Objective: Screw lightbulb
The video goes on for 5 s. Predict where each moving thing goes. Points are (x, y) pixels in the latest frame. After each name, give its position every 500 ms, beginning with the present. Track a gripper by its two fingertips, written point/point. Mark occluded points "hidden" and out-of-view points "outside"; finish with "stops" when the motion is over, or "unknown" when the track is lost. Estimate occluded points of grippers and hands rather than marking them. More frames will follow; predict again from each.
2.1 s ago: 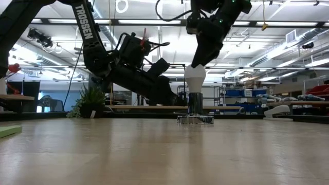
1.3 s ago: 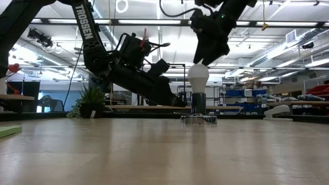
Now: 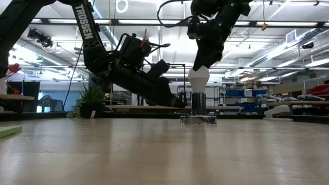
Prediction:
robot's right gripper: (195, 71)/(198, 75) (193, 70)/(199, 74) (201, 66)/(195, 66) (197, 70)/(193, 71) (194, 70)/(199, 73) (188, 64)/(197, 70) (194, 54)/(190, 59) (199, 62)/(193, 66) (198, 73)/(193, 75) (194, 74)/(200, 78) (189, 68)/(194, 70)

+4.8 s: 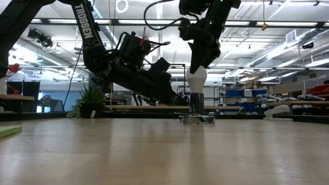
white lightbulb: (196, 79) (192, 73) (191, 76) (191, 77) (192, 78) (196, 79) stops
chrome lamp socket: (197, 110) (193, 103) (192, 108) (194, 109) (197, 108) stops
robot's left gripper: (186, 103)/(186, 103) (183, 107)/(183, 107) (183, 108)/(183, 108) (182, 112)/(182, 112) (187, 116)/(187, 116) stops
robot's right gripper: (192, 73)/(197, 75) (188, 65)/(192, 68) (187, 68)/(191, 70) (185, 69)/(189, 71) (187, 70)/(190, 72) (192, 72)/(194, 73) (199, 71)/(195, 73) (195, 71)/(200, 75) (195, 67)/(199, 71) (198, 64)/(191, 65) (197, 65)/(191, 66)

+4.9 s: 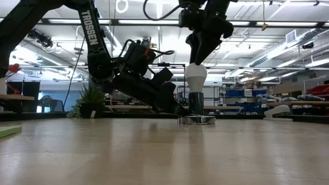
robot's right gripper: (197, 64)/(191, 66) (196, 64)/(191, 66) (196, 64)/(191, 67) (196, 68)/(191, 70) (189, 67)/(197, 72) (191, 58)/(188, 60) (195, 73)/(190, 75) (188, 73)/(196, 78) (195, 62)/(190, 65) (199, 70)/(192, 73) (189, 68)/(198, 74)

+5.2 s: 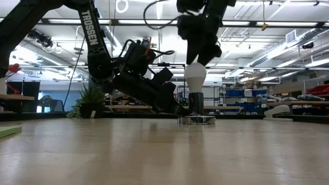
robot's right gripper: (188, 64)/(196, 71) (197, 57)/(191, 61) (197, 62)/(191, 67) (190, 67)/(193, 73) (185, 60)/(191, 67) (188, 55)/(185, 59) (195, 68)/(189, 71) (186, 67)/(193, 72) (191, 58)/(189, 62) (196, 68)/(191, 70) (186, 65)/(194, 72)

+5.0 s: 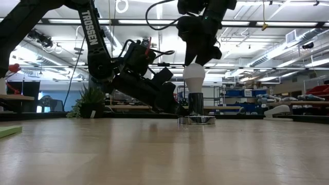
robot's left gripper: (186, 117)/(186, 117) (186, 117)/(186, 117) (186, 117)/(186, 117) (186, 117)/(186, 117) (186, 116)/(187, 116) (185, 114)/(185, 114) (186, 107)/(186, 107) (180, 86)/(180, 86) (166, 63)/(166, 63) (162, 55)/(162, 55) (162, 54)/(162, 54)
robot's right gripper: (186, 65)/(194, 72) (195, 56)/(191, 60) (195, 66)/(192, 70) (186, 67)/(193, 72) (184, 48)/(188, 53) (187, 44)/(188, 46) (184, 41)/(184, 42) (182, 41)/(182, 41) (179, 45)/(179, 45) (181, 50)/(181, 50) (185, 53)/(185, 54)

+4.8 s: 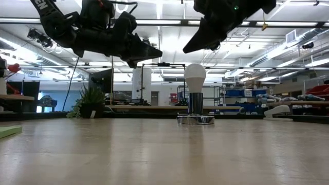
robot's left gripper: (162, 54)/(162, 54) (162, 55)/(162, 55) (162, 55)/(162, 54) (162, 55)/(162, 54) (162, 55)/(162, 54) (162, 54)/(162, 54) (162, 55)/(162, 54) (162, 55)/(162, 55) (160, 61)/(160, 61) (159, 66)/(159, 66) (158, 69)/(158, 69)
robot's right gripper: (184, 52)/(184, 52) (185, 55)/(185, 56) (185, 56)/(185, 56) (184, 55)/(184, 56) (184, 55)/(184, 55) (179, 47)/(180, 47) (176, 38)/(176, 39) (175, 37)/(175, 37) (178, 44)/(178, 44) (186, 55)/(186, 56) (188, 57)/(188, 57)

